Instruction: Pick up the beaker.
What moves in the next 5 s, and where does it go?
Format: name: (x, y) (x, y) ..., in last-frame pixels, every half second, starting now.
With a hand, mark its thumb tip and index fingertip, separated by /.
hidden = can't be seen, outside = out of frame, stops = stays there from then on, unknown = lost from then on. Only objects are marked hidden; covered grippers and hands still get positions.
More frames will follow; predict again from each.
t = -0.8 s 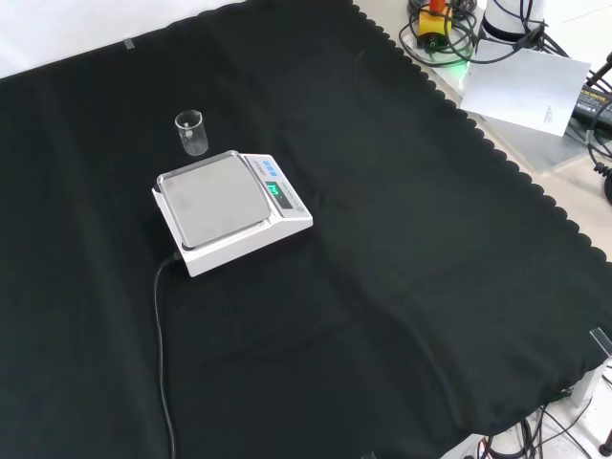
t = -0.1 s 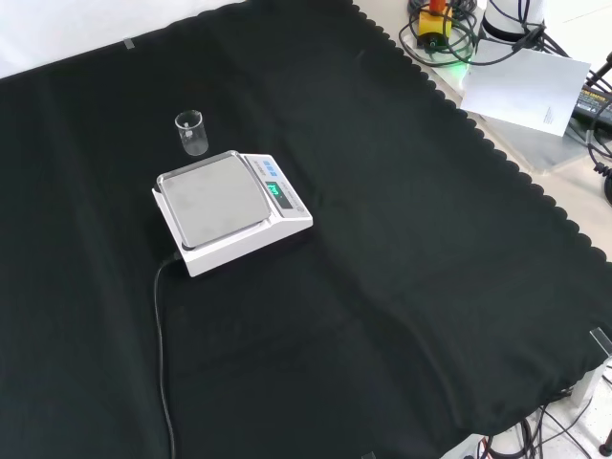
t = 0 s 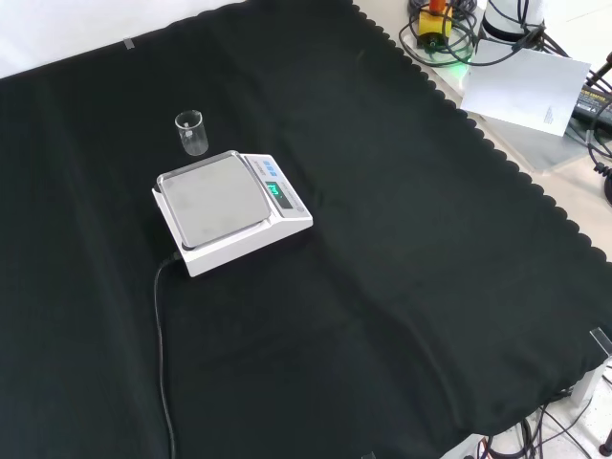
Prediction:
black and white robot hand: outside outside (265, 18)/(218, 16) (238, 34)/(195, 32) (211, 62)/(172, 60) (199, 86)/(159, 85) (200, 100)/(154, 100) (201, 115)/(150, 115) (202, 126)/(153, 125) (203, 137)/(157, 135) (209, 133)/(170, 132)

